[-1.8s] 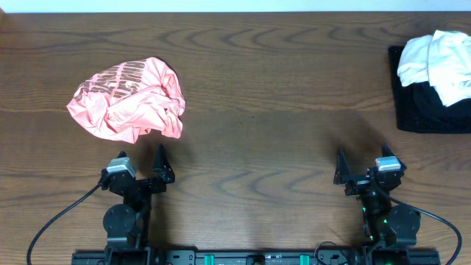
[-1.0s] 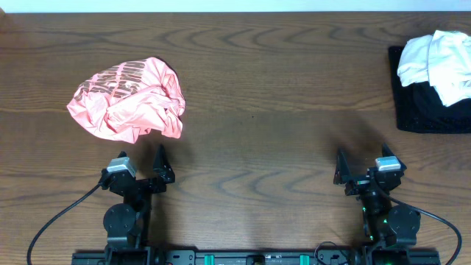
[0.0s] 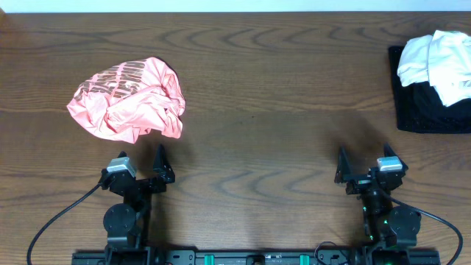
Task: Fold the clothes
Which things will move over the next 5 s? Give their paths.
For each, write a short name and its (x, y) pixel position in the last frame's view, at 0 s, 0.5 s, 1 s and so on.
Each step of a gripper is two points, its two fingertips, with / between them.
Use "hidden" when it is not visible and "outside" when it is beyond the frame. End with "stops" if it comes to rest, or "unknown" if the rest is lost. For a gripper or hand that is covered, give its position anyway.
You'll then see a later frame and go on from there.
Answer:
robot's left gripper: (126, 152)/(160, 146) (132, 154)/(164, 146) (128, 130)/(162, 117) (118, 113)/(151, 98) (150, 100)/(179, 90) (161, 99)/(186, 91) (164, 114)/(186, 107) (159, 109)/(180, 102) (175, 106)/(191, 101) (168, 110)/(184, 105) (162, 112)/(166, 110)
robot's right gripper: (341, 148)/(382, 144) (335, 148)/(375, 138) (323, 115)/(359, 100) (295, 79)/(313, 70) (284, 89)/(301, 83) (285, 92)/(303, 87) (287, 91)/(308, 87) (288, 91)/(309, 87) (289, 92)/(311, 89) (291, 94)/(314, 92) (292, 94)/(316, 92)

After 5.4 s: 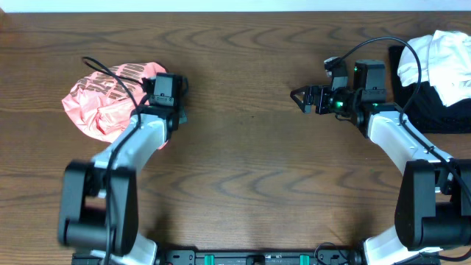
pink t-shirt: (121, 103) (144, 99) (203, 97) (238, 96) (238, 96) (238, 98) (238, 99) (271, 90) (237, 84) (247, 96) (313, 118)
robot's left gripper: (163, 112)/(164, 111) (189, 55)/(190, 55) (235, 28)/(236, 28) (233, 22)/(235, 22) (234, 26)/(235, 26) (234, 28)/(235, 28) (205, 44)/(206, 44) (169, 42)/(171, 42) (136, 52)/(137, 52) (139, 67)/(152, 66) (148, 67)/(164, 66)
robot's right gripper: (292, 94)/(316, 92) (318, 80)/(342, 79) (347, 90)/(375, 89) (298, 109)/(322, 97) (253, 107)/(275, 96) (259, 104)/(266, 101) (300, 79)/(300, 79) (322, 40)/(322, 40) (344, 30)/(344, 30) (342, 43)/(342, 43) (341, 44)/(341, 44)

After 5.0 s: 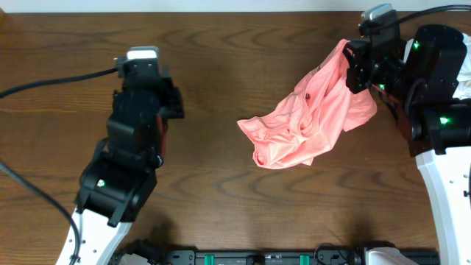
pink t-shirt: (313, 118) (312, 118) (312, 118) (312, 118) (312, 118) (312, 118) (312, 118) (312, 118) (310, 117) (299, 116) (282, 117)
robot's left gripper: (148, 67)/(164, 66) (219, 90)/(230, 91) (271, 116)/(281, 119) (288, 118)/(299, 122) (289, 113)/(300, 114) (296, 119)/(307, 119) (292, 122)/(303, 122) (290, 118)/(295, 118) (284, 111)/(284, 111) (220, 70)/(221, 70) (212, 66)/(213, 66)
robot's right gripper: (341, 44)/(341, 44) (340, 44)/(340, 44) (340, 44)/(340, 44) (340, 44)/(340, 44) (340, 43)/(340, 43) (340, 43)/(340, 43) (340, 43)/(340, 43) (340, 43)/(340, 43) (339, 46)/(339, 46) (326, 54)/(352, 43) (318, 74)/(355, 61)

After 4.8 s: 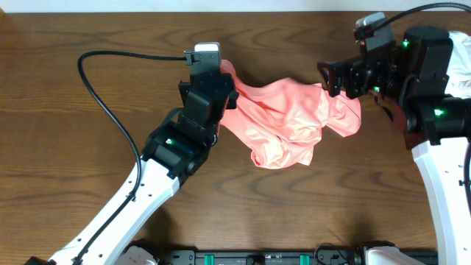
pink t-shirt: (286, 116) (277, 117) (256, 116) (248, 116) (248, 116) (248, 116) (251, 113) (257, 109) (263, 105) (275, 81) (291, 43)
robot's left gripper: (213, 66)/(214, 66) (202, 65)/(203, 65) (162, 63)/(163, 63) (156, 64)/(157, 64) (155, 65)/(156, 64) (155, 65)/(156, 65) (155, 57)/(156, 57) (123, 54)/(124, 53) (154, 89)/(155, 89) (137, 32)/(138, 31) (112, 23)/(113, 23)
robot's right gripper: (318, 66)/(357, 51) (326, 86)/(362, 80) (321, 98)/(352, 96) (323, 104)/(342, 105) (313, 126)/(328, 123) (314, 122)/(324, 119) (321, 104)/(321, 104) (371, 40)/(371, 40) (370, 45)/(370, 45) (384, 4)/(384, 4) outside

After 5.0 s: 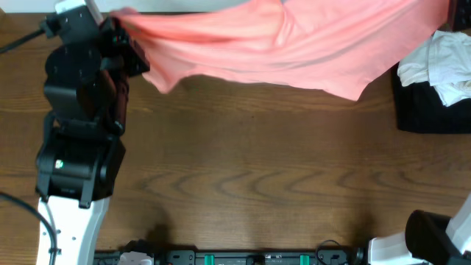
pink t-shirt: (291, 43) (285, 66) (287, 105) (290, 138) (289, 128) (290, 104) (286, 106) stops
robot's left gripper: (112, 23)/(113, 23) (107, 34)/(108, 34) (84, 81)/(85, 81) (89, 108)/(90, 107) (126, 71)/(127, 71) (156, 48)/(157, 48) (170, 44)/(170, 44) (174, 38)/(178, 37) (153, 66)/(186, 60) (146, 90)/(179, 80) (156, 107)/(184, 98)
robot's right gripper: outside outside outside outside (427, 33)/(427, 33) (386, 25)/(386, 25) (349, 22)/(349, 22) (345, 19)/(345, 19) (336, 20)/(369, 17) (336, 23)/(370, 21) (326, 42)/(354, 41)

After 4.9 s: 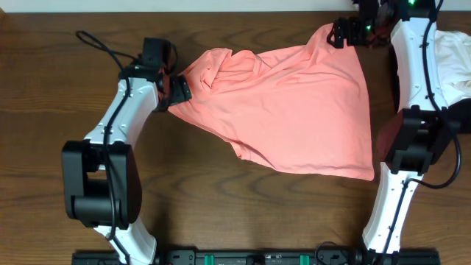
pink t-shirt: (285, 108) (285, 108) (285, 108) (285, 108) (285, 108) (280, 111) (273, 116) (271, 116) stops
robot's left gripper: (153, 103)/(183, 94) (167, 112)/(188, 104) (168, 108)/(187, 101) (175, 109)/(181, 106) (173, 118)/(174, 118) (163, 136)/(164, 136) (160, 150)/(161, 150) (148, 136)/(172, 127) (163, 71)/(190, 73) (173, 77)/(197, 87) (178, 83)/(197, 91)
robot's right gripper: (328, 40)/(357, 40) (321, 44)/(349, 42) (321, 46)/(349, 44) (321, 46)/(349, 44) (321, 46)/(349, 44) (321, 51)/(349, 49) (321, 55)/(349, 53) (320, 55)/(349, 53) (319, 54)/(348, 52) (311, 54)/(339, 51) (311, 54)/(339, 51)

